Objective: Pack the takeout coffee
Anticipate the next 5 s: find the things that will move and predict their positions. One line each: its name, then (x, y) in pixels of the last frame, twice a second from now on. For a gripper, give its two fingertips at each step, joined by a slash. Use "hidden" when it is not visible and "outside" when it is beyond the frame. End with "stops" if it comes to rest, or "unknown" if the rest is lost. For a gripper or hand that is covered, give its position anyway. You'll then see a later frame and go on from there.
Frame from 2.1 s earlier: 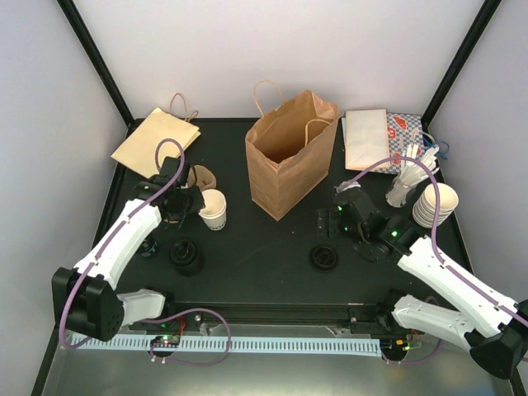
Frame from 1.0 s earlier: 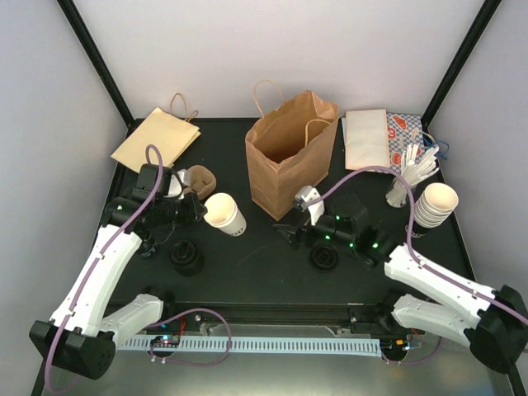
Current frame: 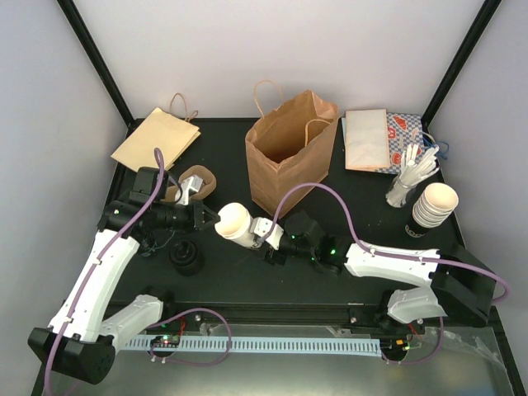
white paper cup (inner): (237, 224) (241, 225) (239, 218) (225, 209) (207, 206) (212, 214) (211, 210) stops
white paper cup (outer): (240, 228) (244, 229) (253, 228) (265, 232) (271, 230) (279, 225) (279, 226) (279, 226) (278, 227) (275, 231) (270, 235)
robot's left gripper: (219, 220)/(219, 220) (222, 219)/(223, 219) (220, 213)/(220, 213) (201, 203)/(201, 203) (189, 207)/(189, 207) (195, 215)/(196, 215) (196, 213)/(196, 213) (185, 212)/(187, 211) (184, 212)/(198, 206) (218, 214)/(233, 213) (240, 227)/(251, 226)
robot's right gripper: (249, 249)/(257, 227) (256, 248)/(264, 227) (265, 250)/(274, 230) (274, 253)/(284, 234) (279, 249)/(289, 230) (284, 246)/(295, 228) (284, 247)/(295, 228) (284, 247)/(295, 229) (284, 248)/(295, 230) (281, 253)/(290, 234) (278, 256)/(287, 236)

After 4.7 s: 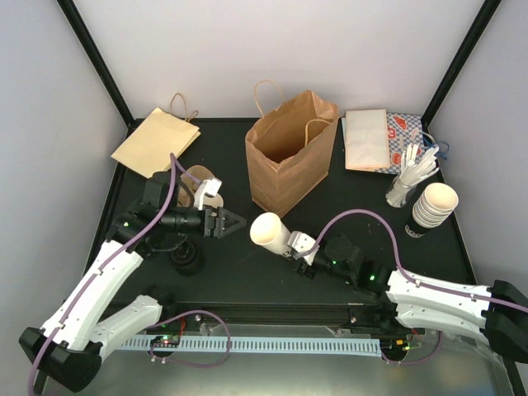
white paper cup (outer): (272, 234) (269, 235) (263, 232) (249, 219) (247, 229) (254, 240) (258, 243) (261, 243) (262, 244) stops
robot's left gripper: (234, 220)/(245, 222) (243, 230)/(254, 229) (250, 229)/(250, 229) (230, 215)/(230, 215) (230, 228)/(230, 228) (240, 237)/(241, 237) (246, 238)/(246, 238) (249, 238)/(249, 238) stops
robot's right gripper: (280, 255)/(289, 236) (278, 256)/(287, 236) (274, 260)/(288, 230) (281, 248)/(304, 226) (301, 241)/(331, 235) (309, 248)/(339, 247) (308, 254)/(336, 255) stops

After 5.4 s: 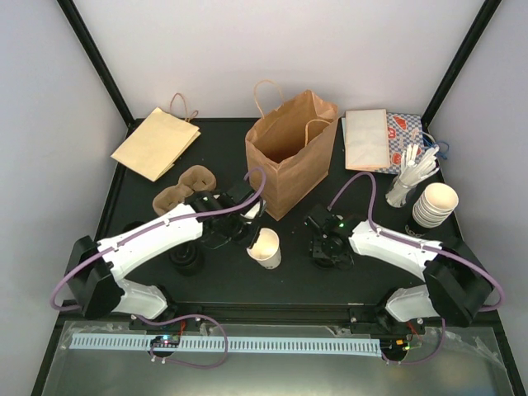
black plastic cup lid: (323, 251) (326, 247) (327, 245) (326, 242) (321, 240) (299, 243) (280, 247) (275, 248) (272, 249) stops
robot's left gripper: (253, 241)/(253, 241) (258, 242)/(259, 242) (257, 240)/(263, 242) (255, 238)/(266, 242) (253, 229)/(266, 233) (237, 230)/(250, 233) (238, 241)/(247, 241) (245, 245)/(252, 245) (248, 250)/(254, 249) stops
robot's right gripper: (314, 252)/(336, 255) (315, 247)/(338, 248) (315, 245)/(338, 244) (314, 241)/(336, 239) (312, 241)/(334, 237) (290, 245)/(310, 236) (272, 254)/(291, 242) (267, 254)/(286, 241) (263, 255)/(282, 241) stops

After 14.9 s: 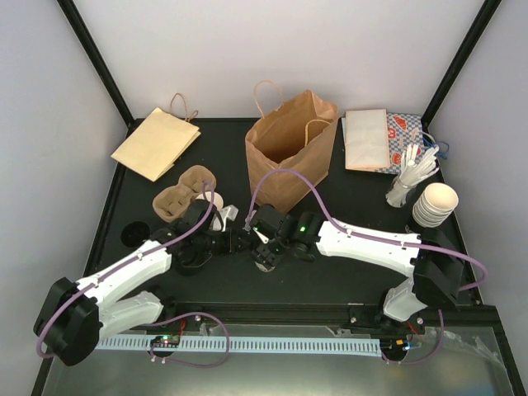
robot's left gripper: (247, 246)/(252, 245) (249, 245)/(254, 244) (246, 243)/(251, 242) (251, 238)/(255, 237) (254, 237)/(257, 236) (251, 237)/(256, 237) (243, 242)/(252, 241) (247, 244)/(257, 243) (243, 241)/(255, 241) (232, 233)/(257, 239) (251, 233)/(276, 252)
robot's right gripper: (258, 259)/(272, 242) (259, 260)/(274, 242) (257, 260)/(272, 242) (256, 260)/(271, 242) (256, 260)/(271, 243) (256, 259)/(271, 242) (255, 259)/(270, 242) (254, 260)/(271, 240) (260, 262)/(282, 238) (285, 239)/(310, 224) (292, 242)/(312, 237)

